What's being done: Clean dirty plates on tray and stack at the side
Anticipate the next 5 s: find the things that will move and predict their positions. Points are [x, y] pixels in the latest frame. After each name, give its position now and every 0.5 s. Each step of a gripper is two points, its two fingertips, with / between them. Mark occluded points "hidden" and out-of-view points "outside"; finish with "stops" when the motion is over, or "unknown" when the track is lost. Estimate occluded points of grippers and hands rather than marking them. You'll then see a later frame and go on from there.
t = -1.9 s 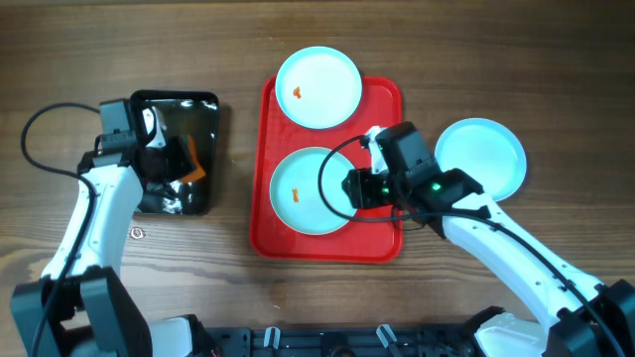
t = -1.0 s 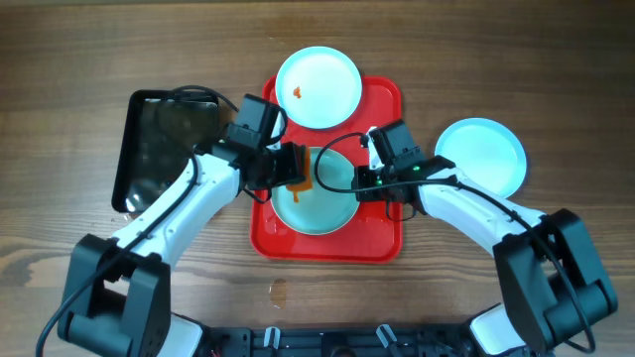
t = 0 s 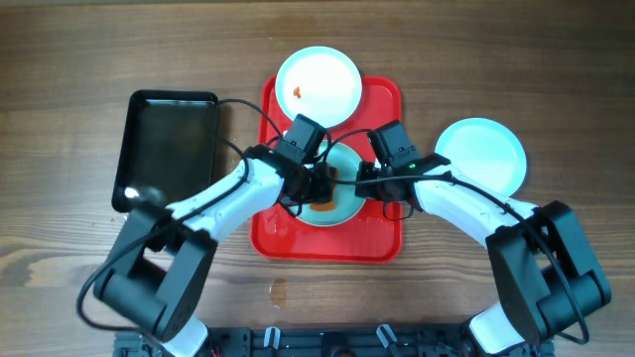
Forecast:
light blue plate: [322, 183] [322, 177] [323, 179] [326, 179] [333, 174] [337, 171] [331, 169] [328, 154] [334, 150] stops
orange and green sponge: [323, 191] [303, 177] [277, 160] [227, 150] [177, 163] [181, 186] stops
robot's left gripper: [321, 192]/[321, 192] [294, 176]/[295, 176] [272, 163]/[272, 163] [234, 137]/[234, 137] [150, 147]/[150, 147] [166, 178]/[182, 170] [152, 185]/[195, 164] stops
robot's right gripper: [366, 186]/[366, 186] [366, 186]/[366, 186] [362, 186]/[362, 186] [371, 186]/[372, 186] [376, 170]/[377, 170] [383, 162]/[383, 162] [370, 162]/[370, 162] [367, 146]/[367, 146] stops

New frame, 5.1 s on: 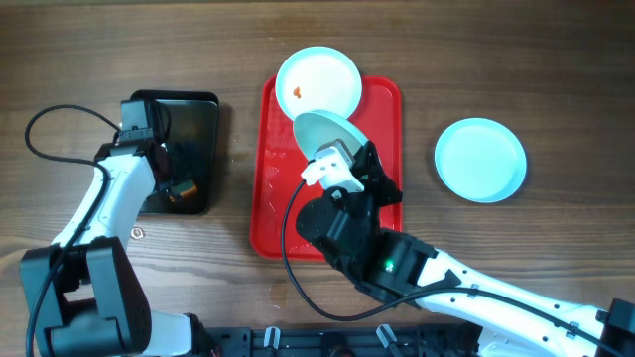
light blue plate: [334, 150] [337, 157] [375, 153] [445, 150] [478, 155] stops
light blue plate: [319, 87] [319, 87] [319, 87] [319, 87] [319, 87] [319, 87] [319, 87] [319, 87] [319, 87] [319, 87] [325, 115]
robot's right gripper: [369, 144]/[370, 144] [370, 145]/[371, 144] [402, 158]/[402, 158] [510, 167]/[511, 167] [497, 182]/[512, 196] [426, 129]/[444, 132] [354, 90]/[373, 90] [361, 104]/[373, 104] [361, 106]/[371, 107] [354, 86]/[364, 86] [358, 105]/[358, 105]

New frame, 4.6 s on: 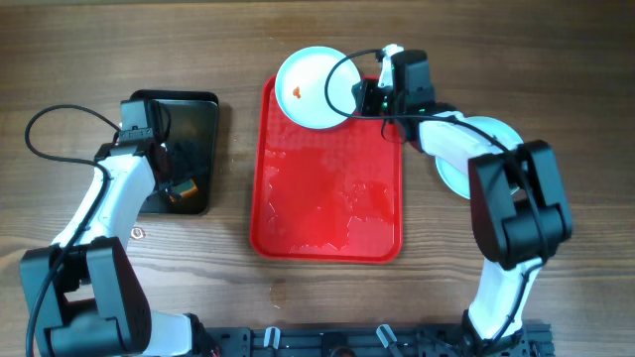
light blue plate: [319, 87] [327, 122] [335, 157] [327, 168] [327, 168] [333, 166] [338, 164] [340, 164] [338, 164] [331, 164] [329, 164]
orange and green sponge: [183, 188] [183, 188] [183, 188] [183, 188] [183, 188] hidden hidden hidden [208, 186] hidden [213, 184]
black water basin: [168, 152] [168, 152] [168, 152] [168, 152] [168, 152] [171, 152] [174, 152] [186, 154] [192, 155] stops
robot's left gripper: [152, 185]/[195, 164] [152, 185]/[195, 164] [152, 185]/[195, 164] [152, 185]/[195, 164] [152, 185]/[195, 164] [188, 197]/[226, 175] [220, 194]/[251, 171] [239, 193]/[271, 178] [249, 182]/[281, 171] [267, 164]/[301, 162] [194, 175]/[213, 162]
robot's right gripper: [354, 90]/[364, 91] [359, 111]/[359, 111] [377, 151]/[379, 152] [368, 152]/[381, 152] [366, 148]/[377, 143] [360, 155]/[369, 153] [362, 148]/[371, 144] [365, 138]/[376, 129] [371, 147]/[376, 145] [370, 169]/[372, 170] [366, 170]/[371, 172]

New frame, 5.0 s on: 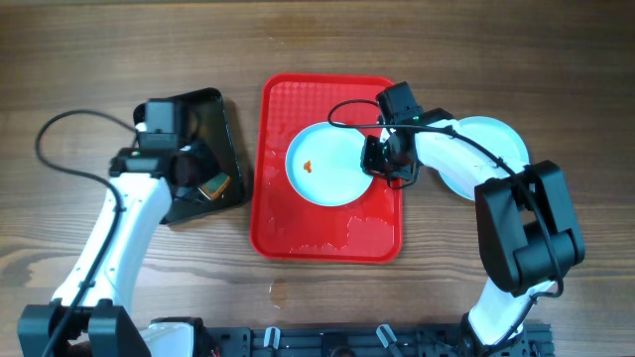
orange and green sponge: [213, 184] [211, 185] [206, 185] [197, 186] [197, 191] [210, 189] [245, 177] [279, 164] [305, 159] [313, 164] [290, 163]
robot's left gripper: [194, 175]/[213, 162] [204, 180]/[207, 178] [198, 166]/[201, 165] [193, 161]/[208, 159] [186, 176]/[210, 172] [186, 177]/[197, 173] [196, 182]/[196, 182] [247, 131]/[247, 131] [315, 160]/[315, 160] [315, 157]/[315, 157] [288, 151]/[288, 151]

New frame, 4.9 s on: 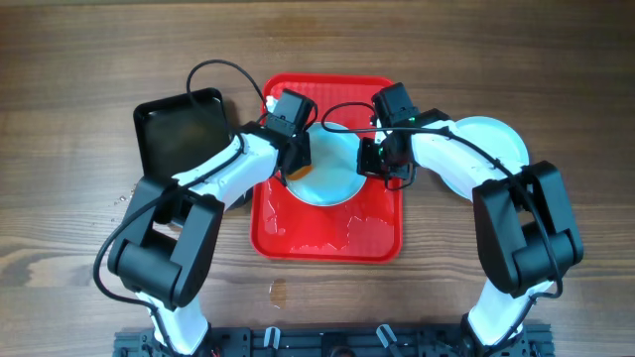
light blue plate: [324, 164] [328, 165] [332, 166] [334, 167] [334, 158] [334, 141] [329, 142] [324, 140] [331, 135] stops
orange and green sponge: [298, 165] [257, 158] [216, 152] [206, 168] [210, 180] stops
robot's left gripper: [289, 151]/[289, 151] [268, 126]/[269, 126] [217, 131]/[217, 131] [204, 159]/[204, 159] [177, 174]/[220, 160] stops
robot's right gripper: [366, 173]/[366, 173] [375, 176]/[375, 176] [376, 176]/[376, 176] [376, 173]/[378, 174] [373, 171]/[373, 171] [379, 133]/[380, 133] [371, 129]/[371, 129] [359, 134]/[359, 134] [362, 131]/[362, 131] [358, 126]/[359, 126] [358, 125]/[358, 125]

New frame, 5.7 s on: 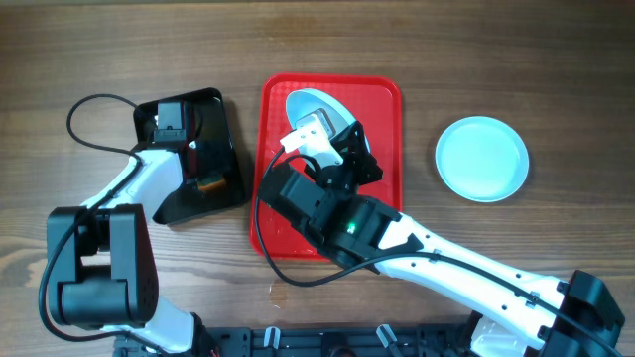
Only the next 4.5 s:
light blue plate: [328, 131] [331, 122] [330, 125] [364, 131] [452, 128] [476, 153] [481, 157] stops
robot's right gripper: [357, 125]/[358, 125] [358, 122]/[358, 122] [351, 116]/[351, 116] [391, 129]/[391, 129] [505, 136]/[505, 136] [503, 173]/[519, 185] [465, 143]/[494, 146] [400, 191]/[437, 173] [442, 173]/[496, 164] [448, 197]/[506, 186]

